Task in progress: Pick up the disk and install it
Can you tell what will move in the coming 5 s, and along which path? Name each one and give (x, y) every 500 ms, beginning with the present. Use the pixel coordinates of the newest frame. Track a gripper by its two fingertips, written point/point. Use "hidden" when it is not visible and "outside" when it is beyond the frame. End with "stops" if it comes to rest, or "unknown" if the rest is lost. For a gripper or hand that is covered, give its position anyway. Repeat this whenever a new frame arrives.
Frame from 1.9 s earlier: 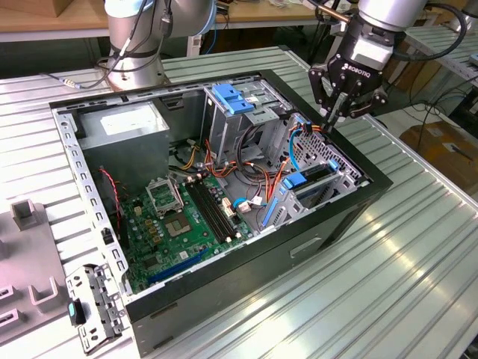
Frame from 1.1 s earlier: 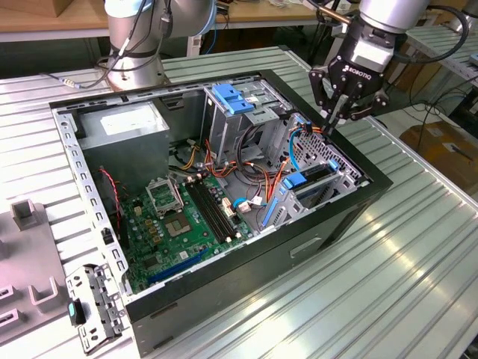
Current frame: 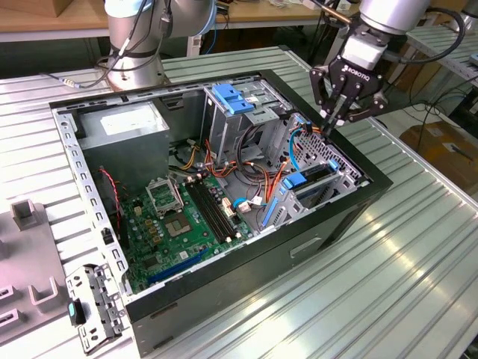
black SATA power connector: (325, 134) (324, 134) (323, 134) (324, 135) (324, 135) (324, 136) (324, 136) (328, 140) (332, 144) (335, 147) (335, 148)
gripper: (324, 130)/(328, 132) (324, 130)/(327, 133) (324, 130)/(327, 133) (324, 130)/(327, 133) (324, 130)/(327, 133) (324, 130)/(327, 133) (325, 133)/(328, 135) (327, 136)/(330, 138) (331, 141)/(335, 143) (336, 146)/(340, 148) (336, 147)/(340, 149)

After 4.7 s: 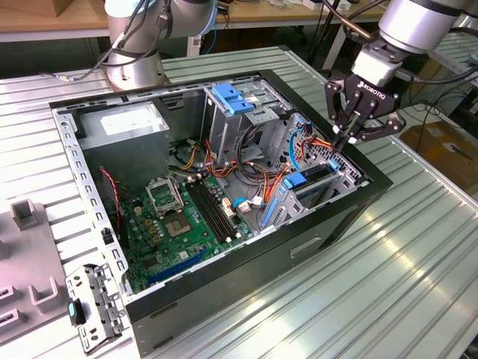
black SATA power connector: (335, 148) (335, 149) (335, 149) (335, 149) (335, 149) (335, 149) (333, 149) (330, 151) (328, 152) (325, 154) (324, 154)
gripper: (337, 146)/(340, 149) (336, 147)/(339, 149) (336, 147)/(339, 149) (336, 147)/(339, 149) (336, 147)/(339, 149) (336, 147)/(339, 149) (335, 147)/(339, 150) (332, 148)/(335, 151) (331, 149)/(334, 151) (327, 150)/(330, 153) (326, 150)/(329, 153)

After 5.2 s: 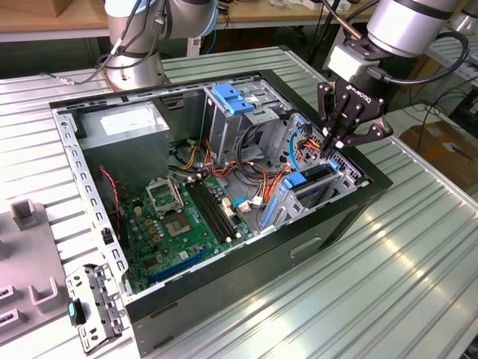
black SATA power connector: (323, 155) (323, 155) (323, 155) (321, 157) (320, 159) (319, 161) (318, 163) stops
gripper: (326, 150)/(329, 153) (326, 150)/(329, 153) (326, 150)/(329, 153) (324, 152)/(327, 155) (323, 154)/(326, 157) (322, 156)/(325, 159) (321, 159)/(323, 162) stops

